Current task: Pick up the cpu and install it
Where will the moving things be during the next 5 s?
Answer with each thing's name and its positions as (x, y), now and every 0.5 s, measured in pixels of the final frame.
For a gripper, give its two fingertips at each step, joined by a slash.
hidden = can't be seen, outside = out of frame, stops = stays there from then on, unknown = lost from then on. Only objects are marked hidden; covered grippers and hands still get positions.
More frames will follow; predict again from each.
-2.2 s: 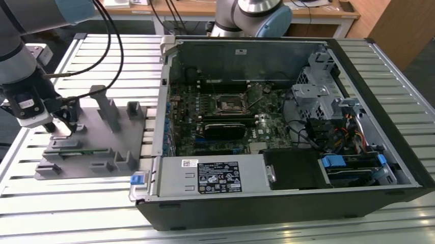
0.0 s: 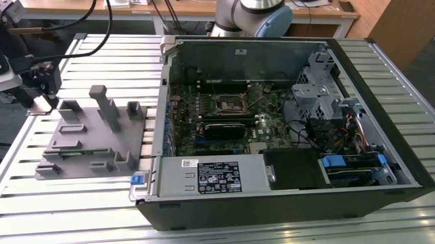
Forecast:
square silver CPU chip: (41, 105) (34, 98) (27, 92) (20, 85) (17, 80) (16, 75) (15, 71) (19, 68) (30, 68) (41, 67) (52, 67)
gripper: (56, 106)/(33, 106) (52, 101)/(29, 100) (47, 94)/(23, 94) (42, 87)/(17, 87) (35, 78)/(9, 78) (30, 71)/(3, 70) (33, 69)/(6, 69) (40, 69)/(14, 68) (49, 69)/(22, 68) (55, 70)/(29, 69) (67, 70)/(42, 70)

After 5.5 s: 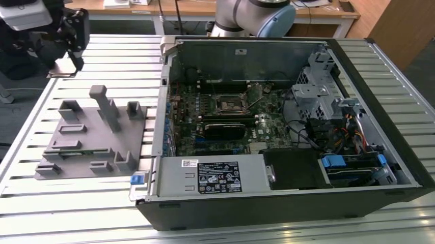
square silver CPU chip: (63, 67) (77, 67) (88, 66) (101, 64) (113, 62) (125, 62) (138, 62) (150, 62) (164, 62) (177, 62) (189, 62)
gripper: (81, 70)/(56, 69) (95, 69)/(69, 69) (108, 69)/(83, 68) (119, 67)/(95, 66) (130, 65)/(106, 64) (142, 64)/(119, 63) (154, 64)/(132, 64) (166, 64)/(144, 64) (178, 65)/(156, 64) (189, 64)/(167, 64) (201, 64)/(179, 64)

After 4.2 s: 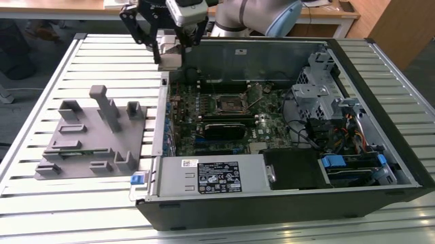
square silver CPU chip: (170, 62) (182, 62) (193, 61) (204, 60) (215, 59) (222, 59) (228, 59) (233, 59) stops
gripper: (183, 65)/(160, 64) (194, 64)/(172, 64) (205, 64)/(183, 63) (214, 63)/(192, 62) (223, 62)/(203, 61) (235, 62)/(215, 61) (242, 62)/(222, 61) stops

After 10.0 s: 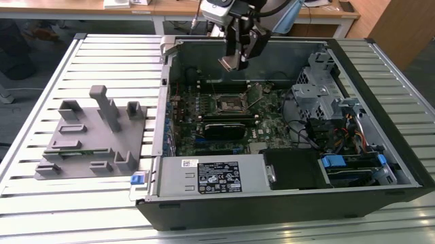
square silver CPU chip: (233, 62) (233, 63) (234, 64) (234, 65) (234, 65) (235, 67) (237, 70) (237, 72) (237, 74) (237, 76) (236, 79)
gripper: (240, 71)/(230, 59) (240, 72)/(231, 60) (239, 73)/(232, 61) (239, 74)/(232, 61) (239, 75)/(233, 63) (242, 77)/(236, 64) (242, 79)/(237, 67) (241, 82)/(237, 69) (241, 84)/(237, 71) (240, 86)/(237, 74) (240, 89)/(237, 76)

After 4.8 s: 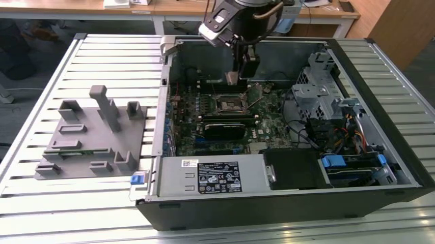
square silver CPU chip: (237, 78) (236, 80) (236, 83) (236, 85) (236, 87) (235, 90) (234, 92) (234, 94) stops
gripper: (240, 88)/(237, 75) (240, 90)/(237, 78) (239, 92)/(237, 80) (239, 94)/(236, 82) (238, 96)/(235, 84) (238, 99)/(235, 87) (237, 101)/(235, 89) (237, 103)/(234, 92) stops

